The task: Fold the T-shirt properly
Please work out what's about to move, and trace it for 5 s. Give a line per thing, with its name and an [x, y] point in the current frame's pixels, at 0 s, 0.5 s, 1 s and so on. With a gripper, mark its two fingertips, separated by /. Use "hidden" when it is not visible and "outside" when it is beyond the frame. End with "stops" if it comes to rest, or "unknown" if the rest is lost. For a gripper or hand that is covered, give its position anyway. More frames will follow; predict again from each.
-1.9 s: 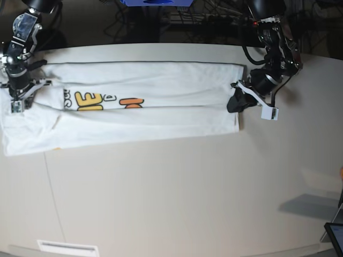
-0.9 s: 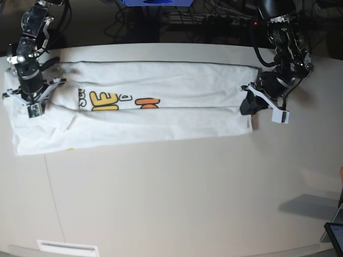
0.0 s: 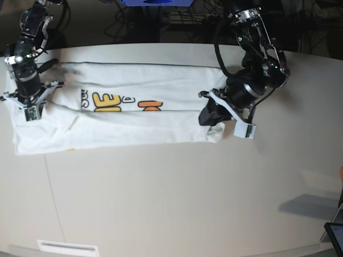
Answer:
white printed T-shirt: [118, 106] [99, 107] [95, 107] [95, 107] [95, 107] [95, 107] [95, 107] [95, 107] [123, 112] [135, 111] [137, 111]
robot's left gripper: [202, 119]/[200, 118] [151, 129]/[149, 128] [122, 125]/[120, 124] [116, 127]/[114, 126] [102, 119]/[90, 110] [102, 135]/[94, 124] [145, 118]/[145, 118] [147, 110]/[147, 110] [177, 114]/[177, 114] [196, 110]/[196, 110] [210, 127]/[210, 127]
robot's right gripper: [37, 117]/[36, 117] [37, 116]/[36, 116] [37, 113]/[36, 113] [37, 113]/[36, 113] [37, 113]/[36, 113] [37, 112]/[36, 112] [40, 110]/[39, 110] [42, 109]/[42, 109] [39, 117]/[33, 117] [36, 112]/[22, 111] [29, 114]/[16, 112]

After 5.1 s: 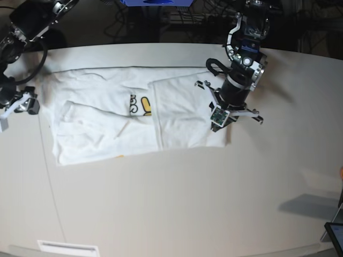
white printed T-shirt: [137, 111] [137, 111] [137, 111] [137, 111] [138, 111] [139, 111] [138, 111] [130, 109] [126, 109] [129, 112] [136, 112]
robot's left gripper: [216, 126]/[216, 126] [252, 110]/[252, 110] [250, 104]/[250, 104] [234, 110]/[234, 110] [232, 111]/[232, 111] [232, 112]/[232, 112] [232, 112]/[232, 112] [212, 112]/[212, 112] [206, 116]/[206, 116] [189, 113]/[189, 113] [187, 115]/[187, 115]
robot's right gripper: [36, 112]/[23, 110] [46, 116]/[32, 114] [49, 118]/[38, 115] [52, 119]/[41, 114] [68, 120]/[57, 117] [72, 115]/[64, 113] [79, 114]/[72, 113] [73, 109]/[72, 109] [57, 116]/[55, 116] [74, 126]/[72, 126] [101, 123]/[99, 123]

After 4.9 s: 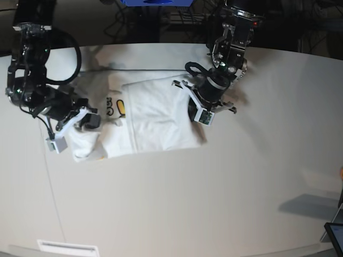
white printed T-shirt: [136, 112] [139, 113] [143, 113] [144, 113] [149, 112] [153, 112] [155, 113] [156, 113] [159, 113] [165, 113] [169, 112]
robot's left gripper: [187, 113]/[186, 113] [181, 116]/[181, 116] [179, 115]/[179, 115] [214, 122]/[214, 122] [229, 99]/[229, 99] [212, 97]/[212, 97] [214, 95]/[214, 95] [239, 89]/[239, 89] [267, 72]/[266, 72] [266, 72]/[266, 72] [264, 75]/[264, 75]
robot's right gripper: [96, 124]/[94, 124] [117, 116]/[115, 115] [130, 114]/[128, 114] [135, 112]/[133, 112] [148, 110]/[146, 110] [164, 114]/[161, 114] [174, 122]/[171, 122] [174, 120]/[171, 121] [181, 115]/[178, 116] [193, 118]/[190, 119] [195, 122]/[189, 125]

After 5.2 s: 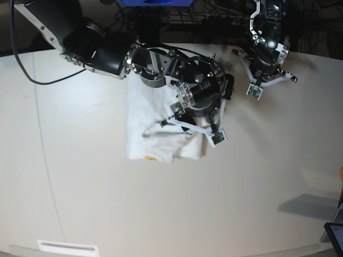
robot's left gripper: [258, 75]/[258, 75] [257, 80]/[257, 80] [277, 75]/[277, 75] [286, 69]/[286, 69] stops
robot's right gripper: [202, 118]/[191, 124] [232, 127]/[212, 137] [151, 137]/[150, 137] [125, 140]/[124, 140] [127, 131]/[126, 130] [139, 129]/[138, 129] [157, 133]/[156, 133] [168, 133]/[167, 133] [172, 134]/[171, 134] [178, 136]/[178, 136] [184, 139]/[183, 139]

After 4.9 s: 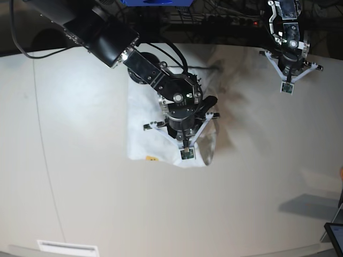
white printed T-shirt: [172, 115] [174, 116] [176, 115] [176, 115] [176, 115] [176, 115] [176, 115] [176, 115] [176, 115] [175, 117] [181, 130]
robot's left gripper: [285, 69]/[285, 69] [285, 69]/[285, 69] [285, 69]/[285, 69] [275, 79]/[275, 79] [254, 92]/[254, 92] [196, 103]/[196, 103] [219, 82]/[219, 82] [226, 86]/[226, 86] [193, 87]/[193, 87] [205, 85]/[205, 85] [216, 109]/[216, 109]
robot's right gripper: [183, 139]/[183, 139] [200, 137]/[200, 137] [210, 125]/[210, 125] [192, 96]/[192, 96] [185, 108]/[185, 108] [123, 126]/[123, 126] [104, 118]/[104, 118] [105, 112]/[105, 112] stops

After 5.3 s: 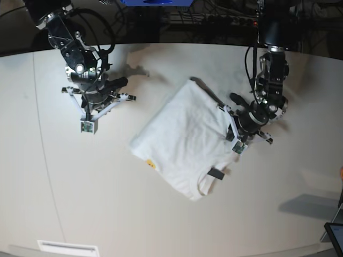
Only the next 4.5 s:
white printed T-shirt: [186, 139] [179, 154] [169, 165] [149, 163] [149, 162] [146, 159] [143, 155] [141, 153] [140, 152] [139, 150]
robot's left gripper: [228, 129]/[228, 129] [224, 156]/[224, 156] [199, 170]/[199, 170] [179, 175]/[179, 175] [228, 200]/[228, 200] [260, 135]/[260, 135] [258, 126]/[258, 126] [260, 127]/[260, 127] [262, 124]/[262, 124] [262, 119]/[262, 119]
robot's right gripper: [105, 112]/[104, 112] [101, 116]/[101, 116] [96, 116]/[96, 116] [96, 127]/[96, 127] [97, 161]/[97, 161] [119, 160]/[119, 160] [118, 144]/[118, 144] [102, 126]/[102, 126] [115, 130]/[115, 130] [105, 149]/[105, 148]

